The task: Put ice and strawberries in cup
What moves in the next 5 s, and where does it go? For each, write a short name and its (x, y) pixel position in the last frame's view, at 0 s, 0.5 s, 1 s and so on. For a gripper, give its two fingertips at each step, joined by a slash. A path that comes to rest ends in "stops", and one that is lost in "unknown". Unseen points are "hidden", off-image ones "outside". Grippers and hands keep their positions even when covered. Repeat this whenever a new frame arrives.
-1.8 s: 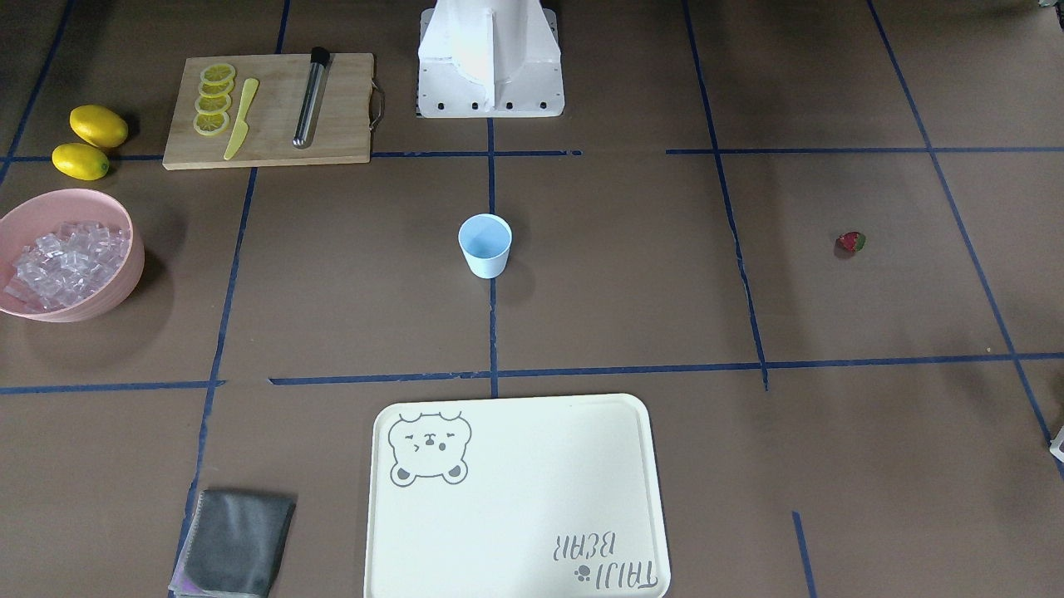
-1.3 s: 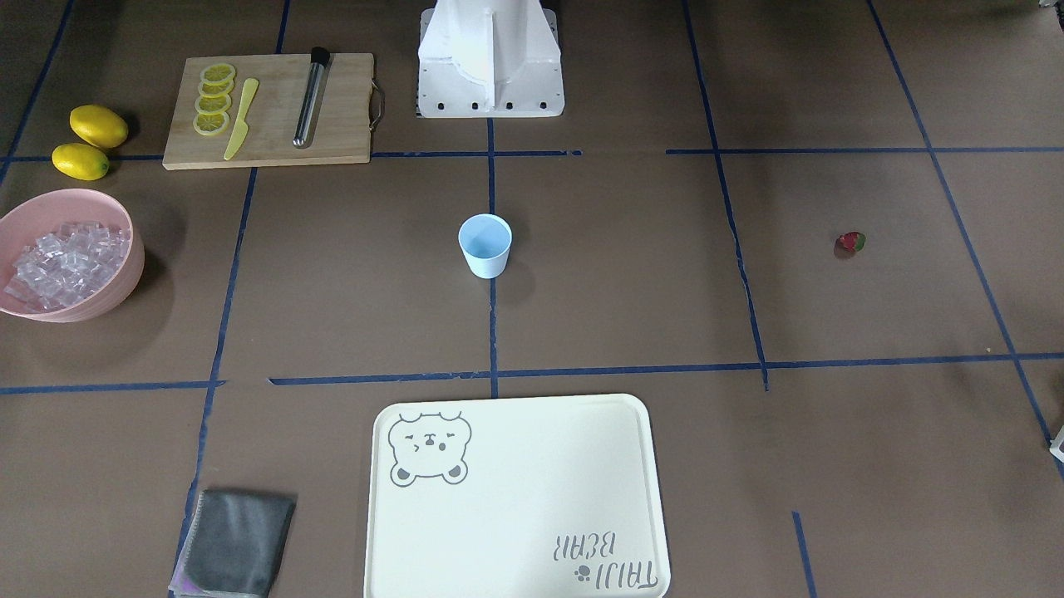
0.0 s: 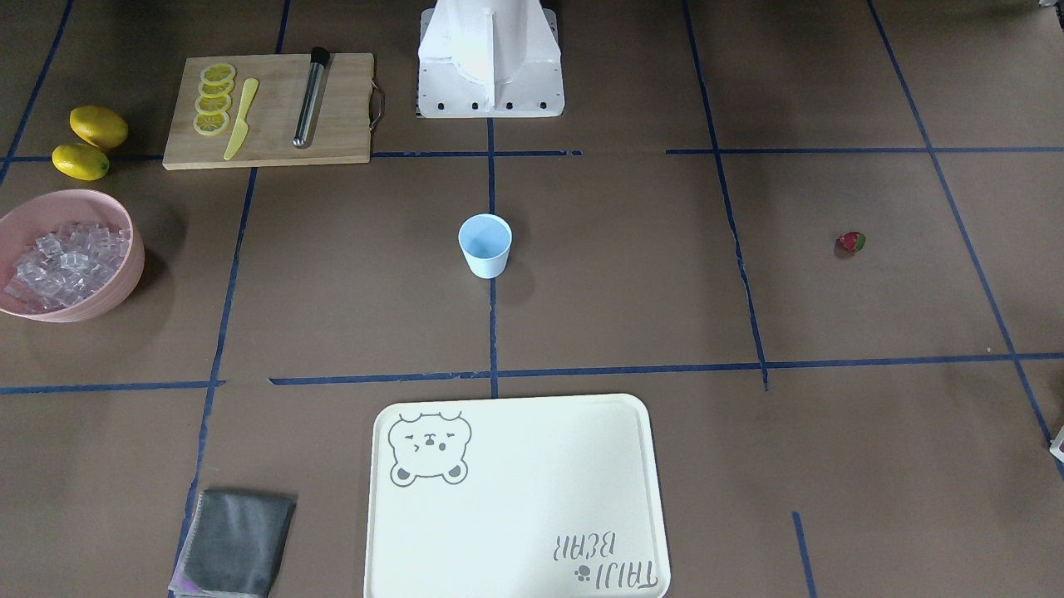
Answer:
clear ice cube: (30, 272) (30, 272) (30, 272) (30, 272) (30, 272) (30, 272) (30, 272) (26, 271) (19, 267) (12, 264) (71, 251)
robot's right gripper: outside (21, 257)/outside (39, 258)/outside (44, 264)/outside (47, 268)/(2, 286) (46, 269)/(1, 287) (52, 266)/(8, 283) (53, 264)/(11, 280) (47, 267)/(20, 277) (34, 267)/(18, 273) (10, 229)/outside

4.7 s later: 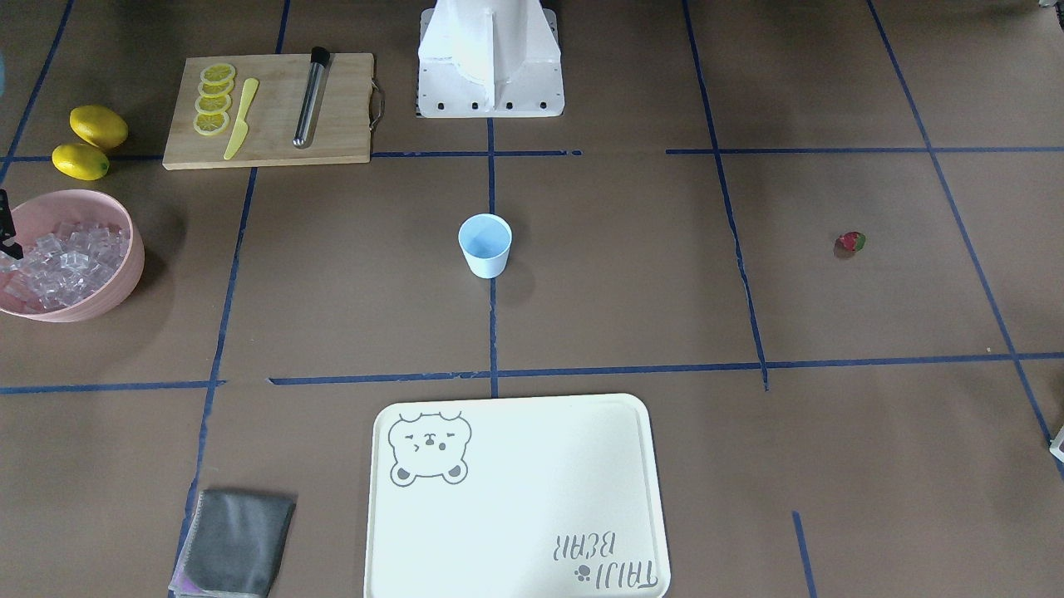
clear ice cube: (8, 262) (131, 239) (254, 216) (361, 199) (408, 206) (455, 213) (482, 223) (482, 234) (482, 246) stops
robot's right gripper: (19, 254)/(3, 261) (21, 224)/(3, 230) (192, 217)/(174, 224) (387, 192)/(371, 197) (470, 209)/(456, 213) (481, 213)/(467, 217) (496, 208)/(469, 216) (513, 201)/(453, 217) (474, 208)/(410, 223) (335, 193)/(260, 210) (224, 185)/(145, 206)

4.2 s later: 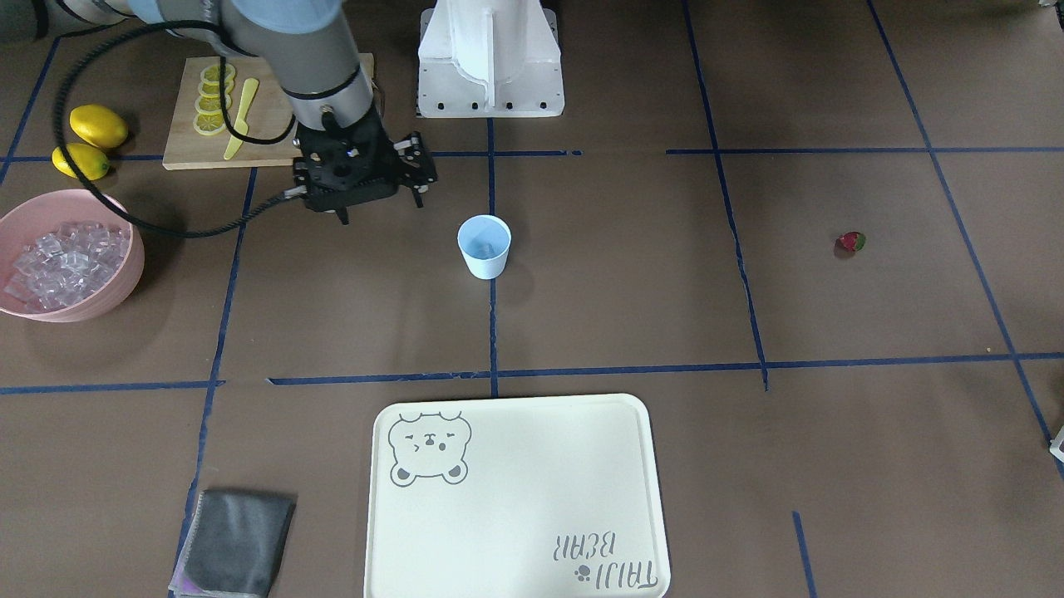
robot's right gripper: (422, 204)/(355, 219) (292, 190)/(214, 206) (196, 186)/(117, 210) (132, 188)/(56, 218) (74, 201)/(0, 232) (62, 223)/outside (57, 237)/outside (58, 238)/outside (63, 240)/(7, 264) (73, 237)/(23, 260) (72, 237)/(24, 259)

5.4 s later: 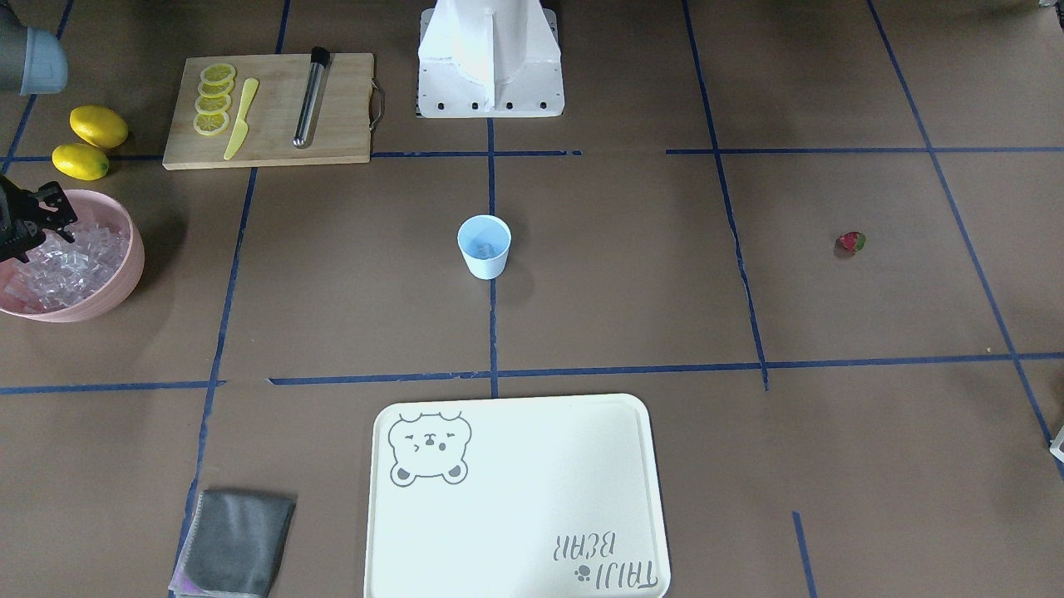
clear ice cube: (48, 251) (46, 245) (44, 239) (84, 228) (138, 215) (192, 203) (286, 210) (381, 218) (477, 225) (486, 239) (487, 251)
robot's right gripper: (69, 239)/(28, 258) (65, 242)/(35, 256) (55, 240)/(40, 247) (34, 195)/(17, 202) (45, 180)/(27, 188) (202, 199)/(184, 207) (374, 203)/(358, 208) (478, 224)/(464, 227) (492, 222)/(478, 225) (506, 216)/(471, 224) (511, 215)/(460, 227)

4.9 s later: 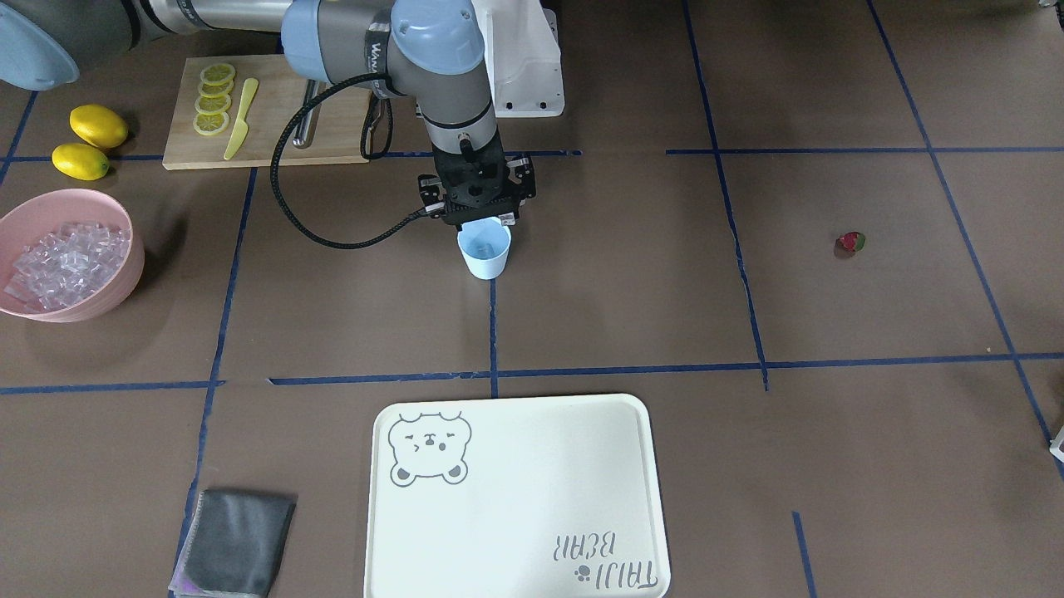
robot's right gripper: (513, 213)/(461, 225) (505, 220)/(453, 232) (489, 216)/(432, 228) (391, 219)/(324, 235) (258, 218)/(184, 243) (147, 219)/(69, 248) (104, 227)/(27, 256) (93, 226)/(20, 254) (87, 230)/(17, 256) (84, 241)/(14, 265) (88, 252)/(22, 274)

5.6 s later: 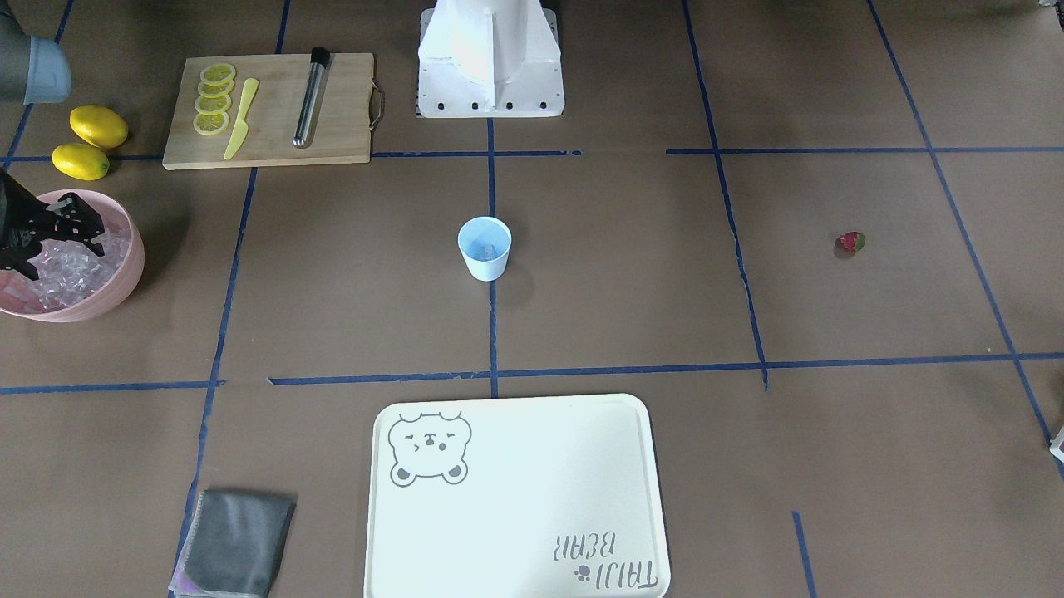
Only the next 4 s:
clear ice cube: (75, 262) (75, 262) (75, 262) (75, 262) (75, 261) (76, 250) (76, 239) (134, 221) (202, 203)
robot's right gripper: (99, 253)/(39, 275) (100, 254)/(48, 274) (100, 254)/(54, 272) (100, 253)/(54, 271) (96, 256)/(58, 270) (91, 258)/(74, 265) (94, 240)/(78, 247) (91, 208)/(73, 216) (208, 200)/(190, 208)

